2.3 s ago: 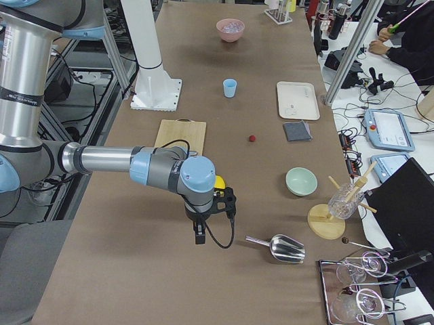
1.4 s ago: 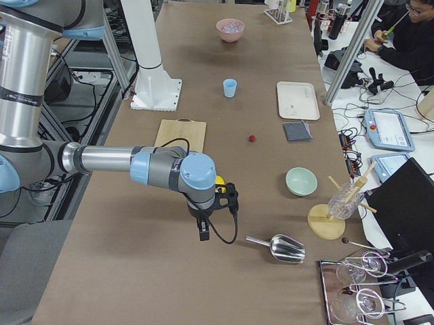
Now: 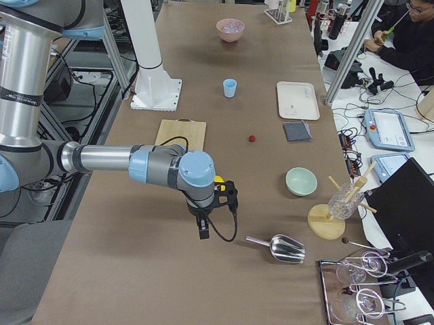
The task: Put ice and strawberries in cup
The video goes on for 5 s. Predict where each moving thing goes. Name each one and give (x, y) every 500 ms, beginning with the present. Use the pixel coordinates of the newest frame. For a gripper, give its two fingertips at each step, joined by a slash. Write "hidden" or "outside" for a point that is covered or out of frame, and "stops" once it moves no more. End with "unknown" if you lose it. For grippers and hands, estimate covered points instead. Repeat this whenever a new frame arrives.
robot's left gripper: outside outside outside outside outside outside outside (237, 3)/(237, 8) (233, 17)/(233, 23) (232, 25)/(231, 30) (230, 29)/(229, 34)

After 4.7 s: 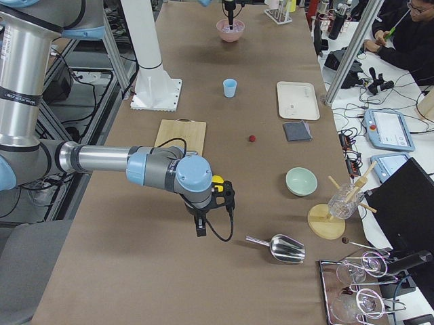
clear ice cube: (228, 31) (228, 31) (228, 31) (227, 31) (227, 30) (226, 30) (231, 33) (242, 39) (239, 57) (235, 68) (231, 75)
robot's left gripper: (231, 26)/(231, 32) (229, 30)/(229, 34) (228, 32)/(227, 36) (227, 34)/(227, 36) (225, 33)/(225, 35) (225, 31)/(224, 32) (231, 31)/(231, 32) (243, 38)/(243, 39) (239, 58)/(240, 60) (233, 72)/(233, 74) (231, 76)/(231, 78)

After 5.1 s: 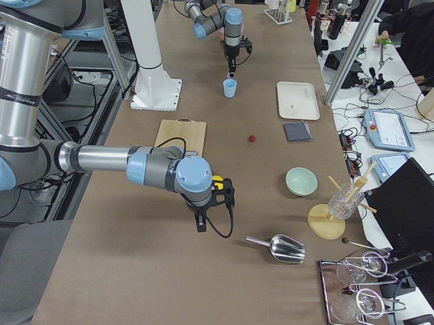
robot's left gripper: (231, 76)/(231, 79) (230, 74)/(231, 80) (240, 57)/(240, 62) (241, 34)/(239, 40) (239, 20)/(235, 26) (236, 17)/(230, 21) (237, 17)/(230, 20) (236, 23)/(228, 26) (231, 26)/(222, 29) (228, 27)/(220, 29) (227, 29)/(220, 31)
robot's right gripper: (200, 200)/(202, 225) (200, 200)/(202, 226) (200, 200)/(202, 225) (200, 200)/(202, 225) (200, 200)/(203, 225) (200, 200)/(204, 225) (197, 201)/(204, 225) (194, 200)/(200, 224) (187, 200)/(192, 225) (183, 197)/(187, 222) (182, 197)/(186, 222)

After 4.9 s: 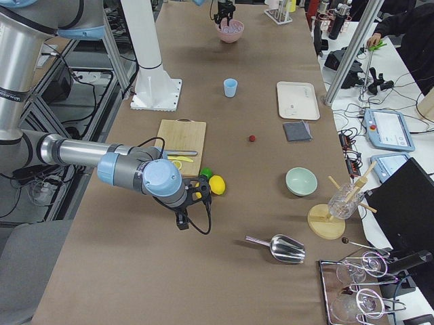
clear ice cube: (224, 28) (224, 28) (224, 28) (226, 28) (230, 25) (232, 28) (229, 42) (226, 55) (222, 66) (228, 75) (230, 76)
robot's left gripper: (227, 28)/(220, 31) (227, 29)/(220, 31) (225, 30)/(221, 31) (225, 29)/(222, 30) (228, 27)/(226, 28) (236, 26)/(234, 27) (234, 42)/(231, 43) (227, 57)/(224, 58) (223, 67)/(221, 68) (230, 75)/(228, 77) (234, 81)/(232, 82)
robot's right gripper: (182, 197)/(186, 222) (182, 196)/(186, 221) (182, 196)/(185, 221) (181, 196)/(185, 221) (181, 196)/(185, 221) (179, 198)/(181, 224) (177, 199)/(179, 225) (174, 201)/(176, 226) (174, 201)/(176, 227) (173, 202)/(174, 228) (172, 203)/(172, 230)

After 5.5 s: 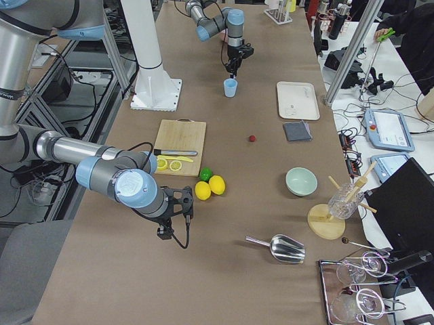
robot's left gripper: (234, 78)/(232, 80) (233, 78)/(230, 80) (235, 72)/(228, 76) (247, 55)/(238, 59) (248, 34)/(239, 38) (243, 23)/(233, 27) (241, 23)/(231, 27) (238, 22)/(228, 26) (236, 23)/(228, 27) stops

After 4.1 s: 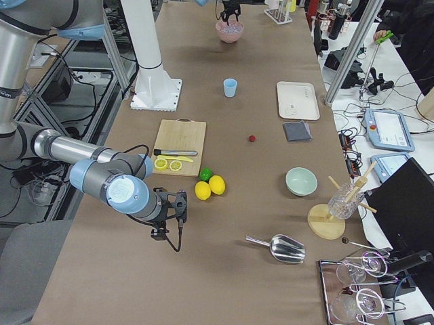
clear ice cube: (230, 27) (230, 27) (230, 27) (230, 27) (230, 27) (232, 26) (234, 24) (233, 31) (228, 52) (223, 69) (225, 74)
robot's left gripper: (236, 24)/(228, 28) (236, 24)/(227, 28) (234, 25)/(227, 29) (233, 28)/(225, 31) (231, 28)/(227, 30) (231, 26)/(229, 28) (231, 24)/(229, 26) (242, 29)/(239, 30) (236, 52)/(234, 53) (222, 72)/(220, 74) (223, 78)/(220, 80)
robot's right gripper: (167, 205)/(167, 231) (167, 205)/(167, 231) (167, 205)/(167, 231) (168, 204)/(167, 231) (168, 202)/(167, 229) (168, 201)/(168, 228) (168, 201)/(167, 227) (168, 201)/(167, 227) (168, 202)/(168, 228) (171, 205)/(171, 232) (180, 203)/(180, 230)

